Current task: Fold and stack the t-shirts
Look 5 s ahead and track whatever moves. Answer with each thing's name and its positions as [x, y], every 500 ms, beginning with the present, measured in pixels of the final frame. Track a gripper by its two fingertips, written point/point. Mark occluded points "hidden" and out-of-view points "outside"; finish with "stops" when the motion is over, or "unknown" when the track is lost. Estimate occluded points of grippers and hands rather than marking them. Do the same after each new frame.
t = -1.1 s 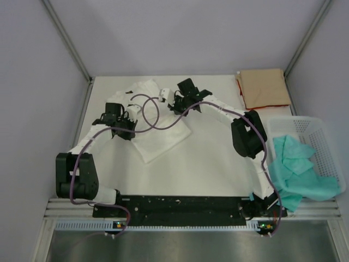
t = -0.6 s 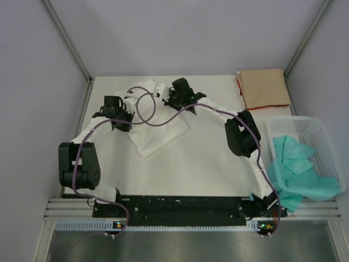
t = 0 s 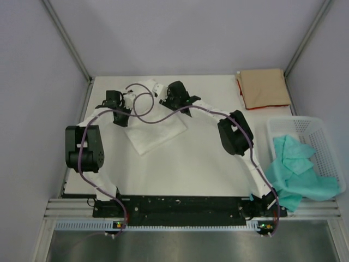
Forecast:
white t-shirt with daisy print: [147, 114] [147, 114] [147, 114] [147, 114] [151, 119] [157, 131] [162, 144] [164, 141] [165, 137] stops
robot's left gripper: [125, 124]/[127, 125] [120, 113]/[127, 116] [144, 151]/[149, 158] [141, 152]/[145, 157] [139, 154]/[139, 154] [132, 171]/[132, 171] [131, 154]/[131, 154] [133, 124]/[133, 124] [140, 117]/[140, 117] [135, 111]/[140, 113] [136, 125]/[144, 127]
robot's right gripper: [169, 105]/[172, 99] [183, 121]/[183, 111] [185, 135]/[181, 128] [182, 129]/[181, 128] [185, 137]/[185, 136] [189, 168]/[189, 167] [190, 153]/[190, 153] [189, 122]/[189, 121] [191, 119]/[191, 119] [195, 114]/[199, 111] [193, 125]/[205, 126]

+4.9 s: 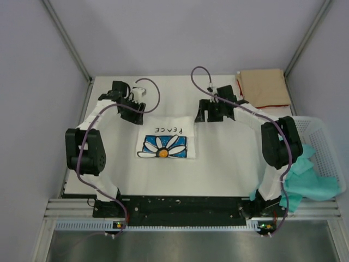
white t-shirt with daisy print: [166, 138] [166, 137] [171, 133] [192, 119] [225, 100] [250, 88] [257, 85] [262, 82] [266, 82] [261, 86] [262, 86]
robot's left gripper: [134, 120]/[142, 123] [145, 131]/[145, 131] [134, 126]/[148, 128] [115, 114]/[130, 118] [113, 117]/[129, 122] [112, 117]/[128, 122] [110, 117]/[127, 123] [110, 118]/[126, 124] [109, 118]/[125, 124] [109, 119]/[126, 124] [119, 127]/[134, 131]
robot's right gripper: [195, 121]/[207, 121] [189, 129]/[189, 130] [189, 122]/[189, 122] [208, 107]/[208, 106] [238, 73]/[238, 73] [257, 63]/[257, 62] [265, 57]/[266, 56] [276, 54]/[276, 53] [282, 58]/[296, 42] [270, 52]/[288, 39] [233, 107]/[252, 99]

